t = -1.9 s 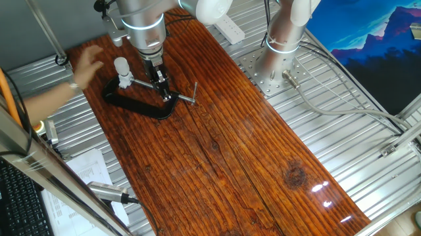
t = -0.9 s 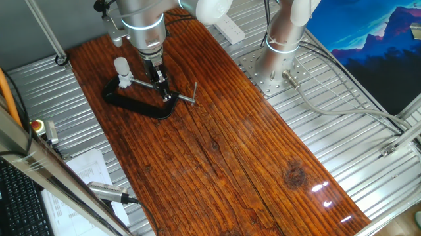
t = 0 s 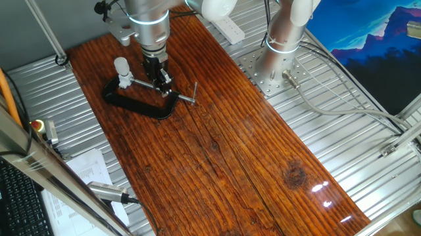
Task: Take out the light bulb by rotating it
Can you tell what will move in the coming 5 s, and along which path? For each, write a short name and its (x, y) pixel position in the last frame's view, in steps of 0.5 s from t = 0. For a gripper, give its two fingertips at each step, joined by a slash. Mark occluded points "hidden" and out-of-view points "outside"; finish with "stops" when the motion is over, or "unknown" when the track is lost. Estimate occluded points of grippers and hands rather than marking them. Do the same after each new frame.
gripper: (165, 95)/(155, 85) (161, 92)/(159, 90) (161, 91)/(161, 91) (161, 93)/(161, 93) (161, 94)/(161, 94) stops

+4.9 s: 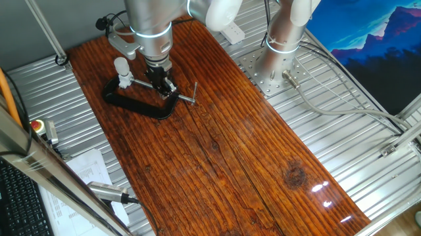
gripper: (164, 96)/(164, 96) (164, 96)/(164, 96) (164, 96)/(164, 96) (164, 96)/(164, 96) (164, 96)/(164, 96) (164, 97)/(164, 97) (163, 96)/(163, 96) (150, 91)/(150, 91) (140, 88)/(140, 88) (134, 85)/(134, 85) (135, 84)/(135, 84)

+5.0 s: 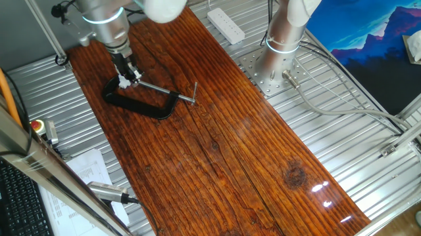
gripper: (134, 84)/(134, 84) (135, 82)/(135, 82) (126, 74)/(126, 74) (122, 69)/(122, 69) (118, 62)/(118, 62) (119, 62)/(119, 62) (117, 59)/(113, 56) (118, 59)/(113, 57) (121, 63)/(112, 60) stops

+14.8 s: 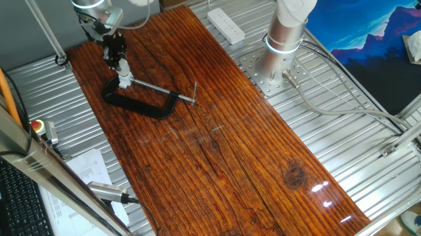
gripper: (124, 61)/(119, 70) (123, 61)/(120, 70) (122, 61)/(120, 70) (122, 61)/(121, 70) (121, 61)/(121, 70) (121, 62)/(121, 71) (121, 60)/(120, 73) (120, 58)/(117, 70) (122, 55)/(114, 67) (124, 56)/(111, 64) (125, 59)/(110, 62)

